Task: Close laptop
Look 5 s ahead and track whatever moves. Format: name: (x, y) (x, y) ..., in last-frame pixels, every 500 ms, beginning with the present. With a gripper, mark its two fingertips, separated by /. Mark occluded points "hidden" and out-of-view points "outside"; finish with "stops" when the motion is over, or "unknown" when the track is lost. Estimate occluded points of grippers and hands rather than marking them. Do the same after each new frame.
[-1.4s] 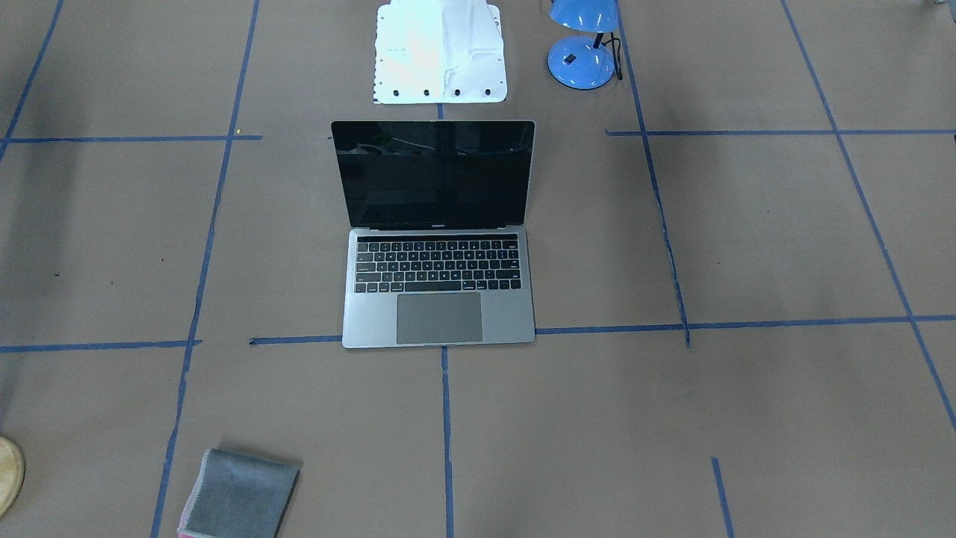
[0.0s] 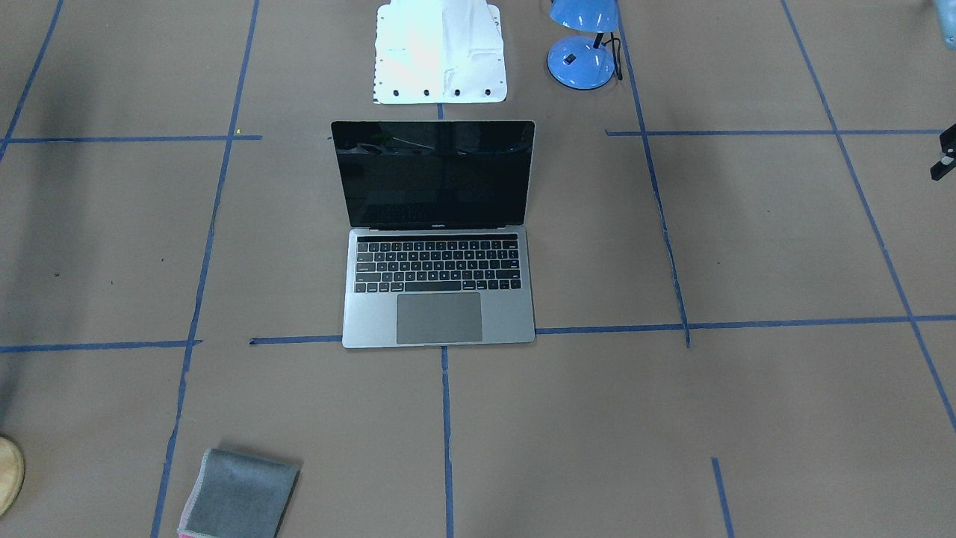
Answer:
robot's left gripper: outside/(935, 176) (907, 209)/(850, 190) (782, 202)/(736, 178) (648, 167)/(612, 137) (566, 147)/(534, 117) (522, 125)/(519, 123) (511, 125)/(510, 125) (510, 132)/(510, 131) (512, 137)/(512, 137) (514, 140)/(514, 140) (521, 148)/(520, 148)
robot's right gripper: outside (91, 175)/(47, 190) (195, 146)/(154, 166) (282, 117)/(245, 138) (319, 105)/(296, 120) (349, 104)/(349, 104) (366, 105)/(366, 105) (360, 116)/(360, 116) (353, 127)/(353, 127) stops

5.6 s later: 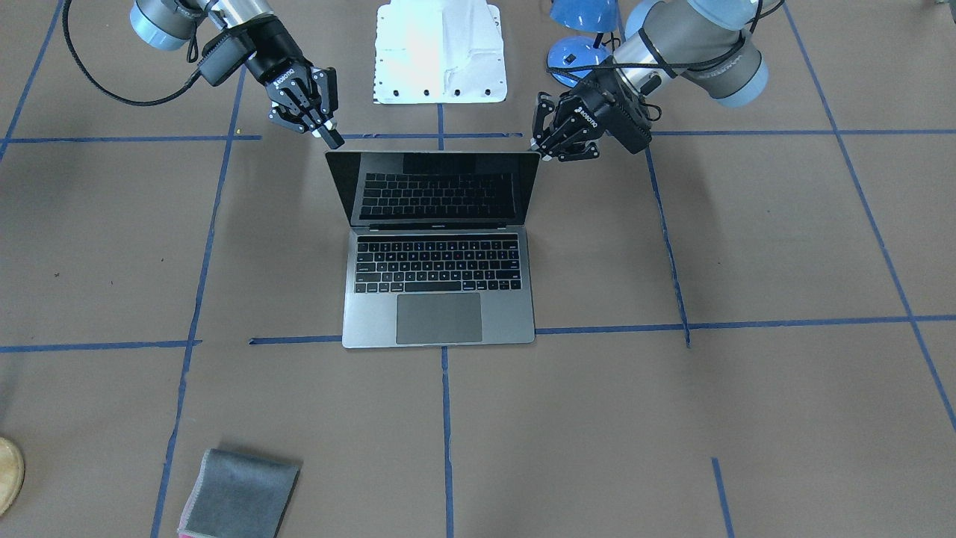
silver laptop: (436, 248) (436, 259) (437, 271) (438, 283) stops
robot's left gripper: (524, 164)/(524, 163) (532, 178)/(531, 178) (530, 204)/(530, 204) (525, 224)/(525, 224) (524, 255)/(523, 255) (524, 278)/(524, 278) (532, 282)/(519, 278) (634, 288)/(588, 283) (787, 281)/(730, 271) outside/(900, 226) outside
robot's right gripper: (346, 147)/(346, 147) (353, 177)/(353, 177) (358, 206)/(358, 206) (361, 249)/(361, 249) (366, 274)/(366, 274) (368, 287)/(368, 288) (360, 280)/(339, 283) (291, 270)/(240, 272) (132, 265)/(71, 271) outside outside

